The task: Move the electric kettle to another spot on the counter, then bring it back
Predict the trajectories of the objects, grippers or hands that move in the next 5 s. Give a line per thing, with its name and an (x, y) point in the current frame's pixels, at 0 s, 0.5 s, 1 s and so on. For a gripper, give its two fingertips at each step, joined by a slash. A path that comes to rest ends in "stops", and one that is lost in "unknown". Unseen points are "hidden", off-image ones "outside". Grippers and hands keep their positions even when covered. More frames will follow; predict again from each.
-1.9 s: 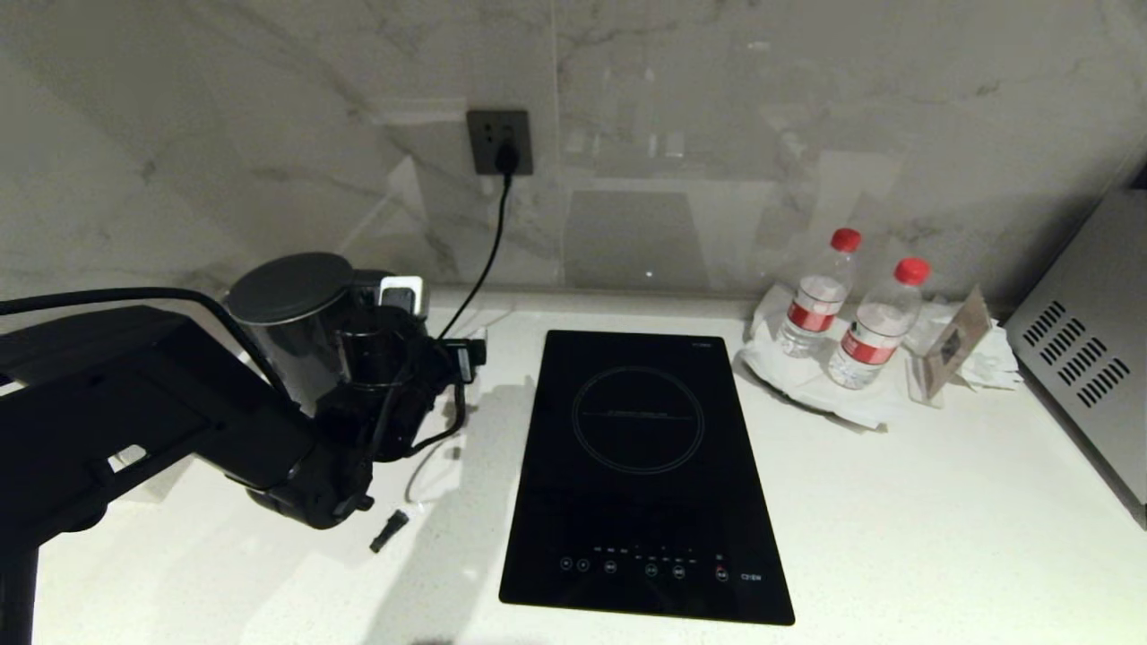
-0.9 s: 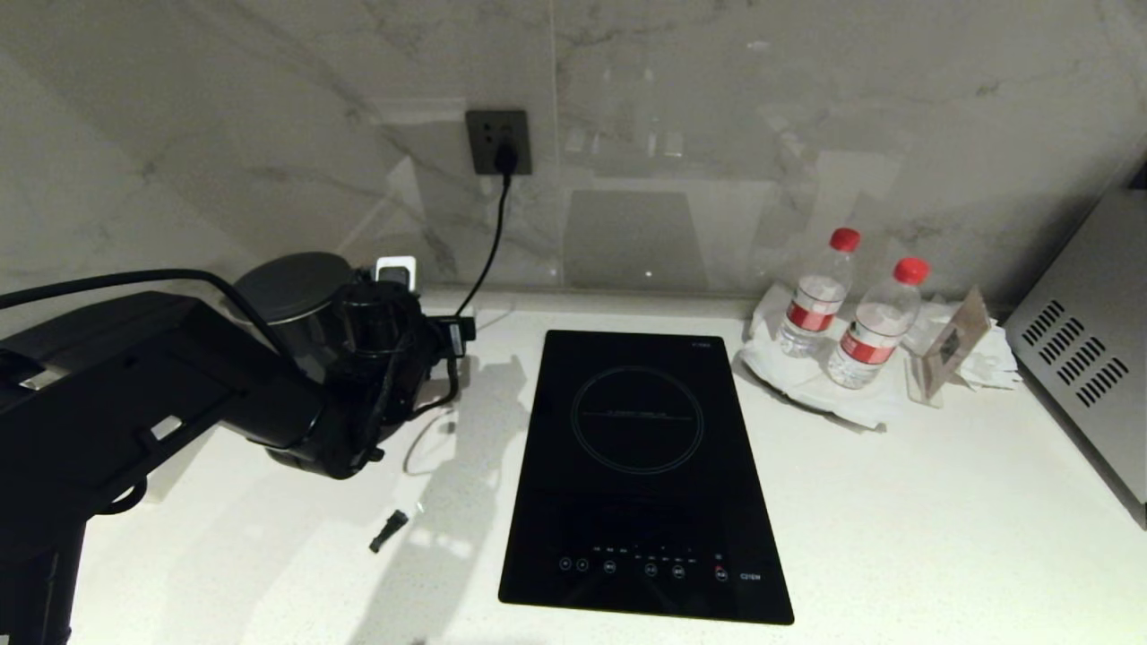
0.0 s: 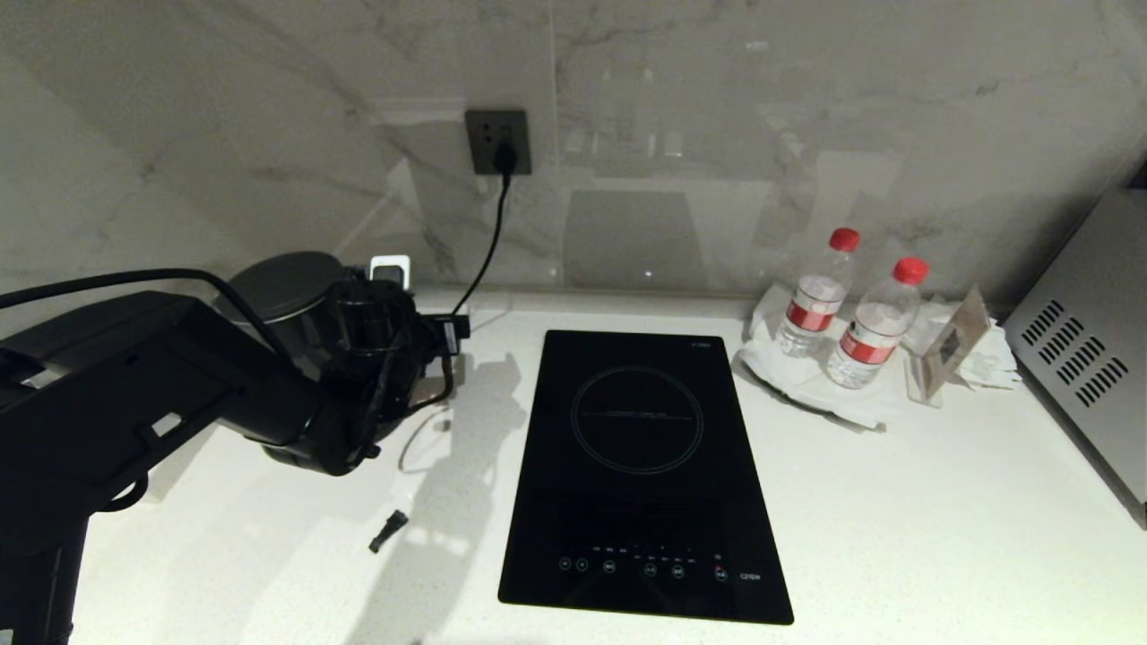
black electric kettle: (339, 342) (339, 342) (335, 338) (332, 333) (328, 328) (314, 314) (299, 306) (280, 322) (254, 337) (242, 353) (237, 358)
robot's left gripper: (383, 309)/(458, 303) (398, 317)/(444, 313) (413, 315)/(429, 314) (409, 299)/(425, 298) (396, 284)/(412, 283) (385, 264)/(403, 262) (374, 248)/(392, 247) (359, 269)/(378, 267) (341, 281)/(362, 280) (329, 293)/(350, 291) (327, 298)/(348, 297)

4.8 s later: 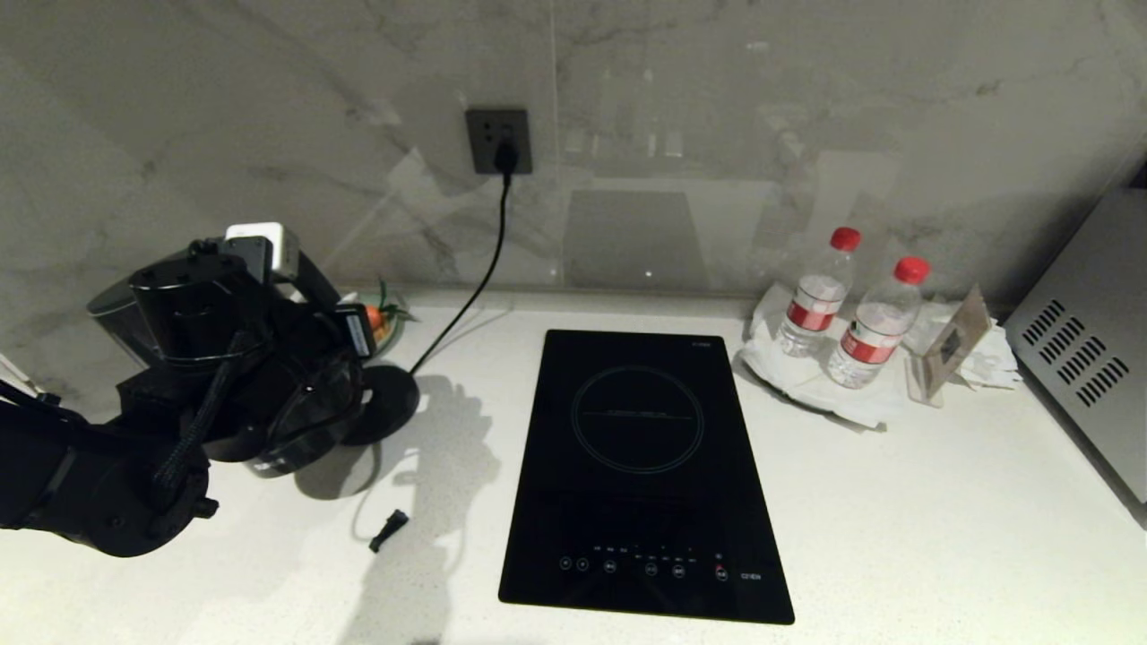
black electric kettle: (238, 357) (235, 360) (229, 368) (218, 383) (212, 393) (219, 394) (226, 396) (227, 395) (229, 392) (228, 394) (228, 401)
robot's left gripper: (327, 295)/(349, 293) (325, 300)/(347, 298) (321, 301)/(342, 299) (311, 318)/(333, 316) (307, 325)/(330, 323) (309, 336)/(332, 334) (325, 331)/(347, 330) stops

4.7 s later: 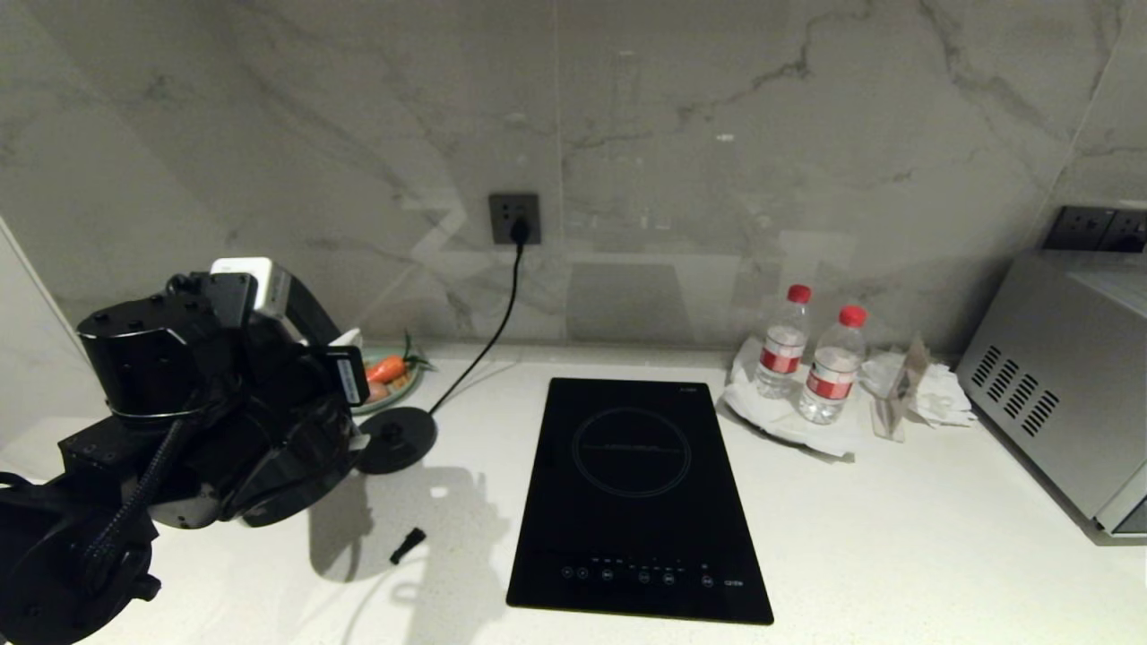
black electric kettle: (228, 396) (228, 403) (228, 411) (228, 415) (228, 416) (228, 416) (228, 416) (222, 420) stops
robot's left gripper: (327, 329)/(349, 329) (328, 341)/(350, 340) (327, 343)/(349, 342) (325, 347)/(347, 347) (324, 347)/(347, 346) (325, 346)/(347, 345) (324, 345)/(347, 345) (318, 358)/(340, 357) stops

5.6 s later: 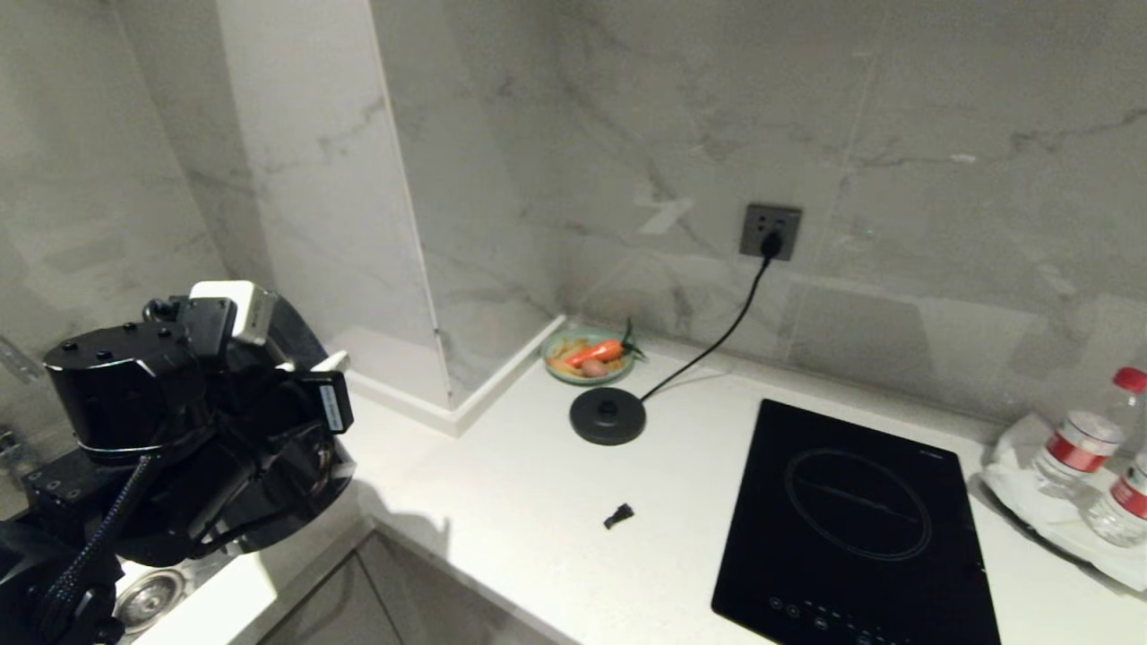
black electric kettle: (213, 423) (212, 426) (213, 433) (214, 441) (215, 449) (213, 461) (210, 473) (207, 482) (202, 484) stops
robot's left gripper: (312, 352)/(335, 351) (313, 354)/(336, 353) (312, 360)/(335, 360) (293, 371)/(315, 369) (277, 381)/(297, 378) (280, 407)/(299, 403) (288, 444)/(306, 442) (276, 450)/(319, 445) (263, 464)/(332, 454) (257, 463)/(336, 452) (256, 478)/(341, 465)

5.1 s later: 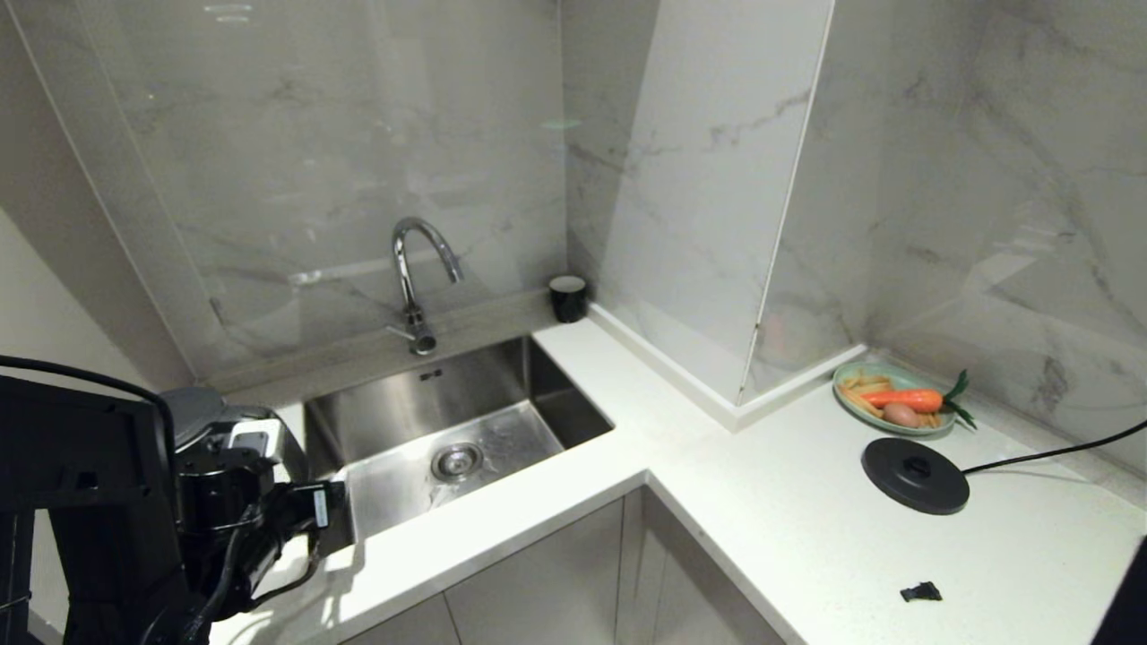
robot's left gripper: (254, 483)/(341, 470) (239, 496)/(331, 481) (234, 526)/(333, 511) (231, 515)/(332, 499) (229, 488)/(334, 474) (241, 464)/(305, 455) (207, 416)/(211, 415) (9, 389)/(14, 389) outside outside outside

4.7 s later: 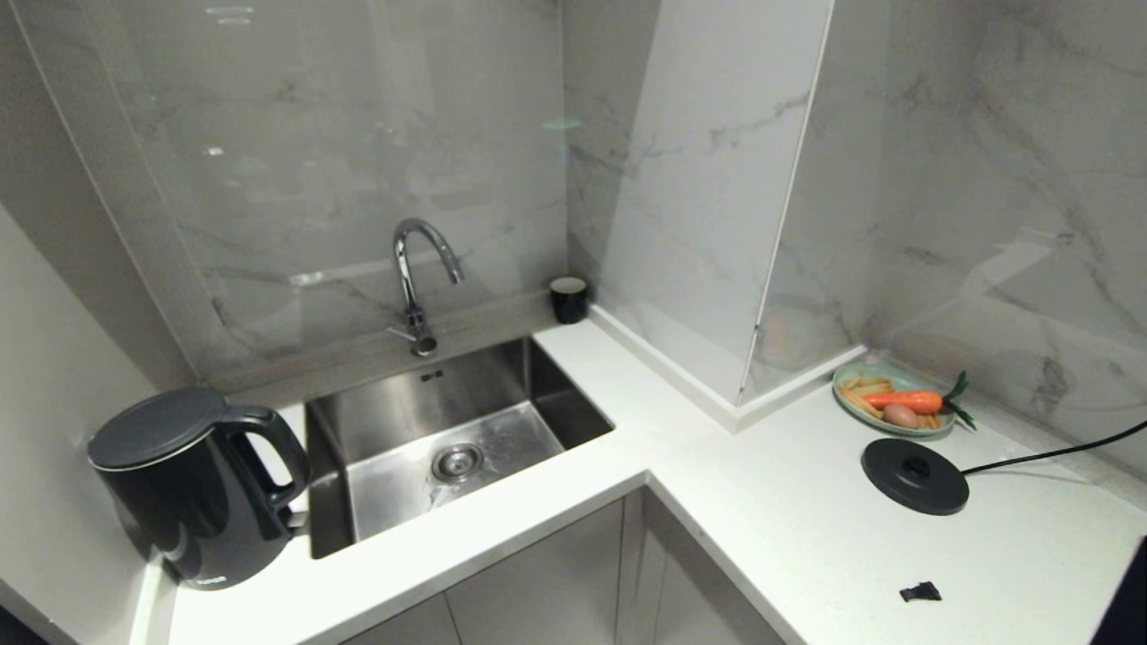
black electric kettle: (197, 486) (197, 486) (197, 486) (230, 476) (393, 427) (516, 401) (538, 395) (536, 387) (535, 370) (534, 350) (532, 330)

